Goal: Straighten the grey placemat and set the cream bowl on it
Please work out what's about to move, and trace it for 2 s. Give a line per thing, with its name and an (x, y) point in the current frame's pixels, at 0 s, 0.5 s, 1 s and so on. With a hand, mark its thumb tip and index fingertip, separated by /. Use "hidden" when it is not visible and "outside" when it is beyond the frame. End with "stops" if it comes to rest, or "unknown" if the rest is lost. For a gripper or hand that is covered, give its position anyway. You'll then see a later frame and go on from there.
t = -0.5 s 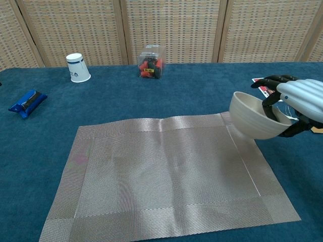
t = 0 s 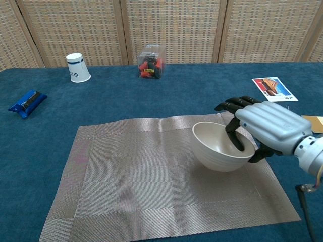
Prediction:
cream bowl: (223, 147) (200, 152) (206, 157) (210, 161) (207, 160)
five-fingered robot hand: (249, 161)/(242, 150) (225, 163)/(221, 153) (237, 161)/(221, 133) (277, 139)/(256, 94) (313, 121)/(292, 72)

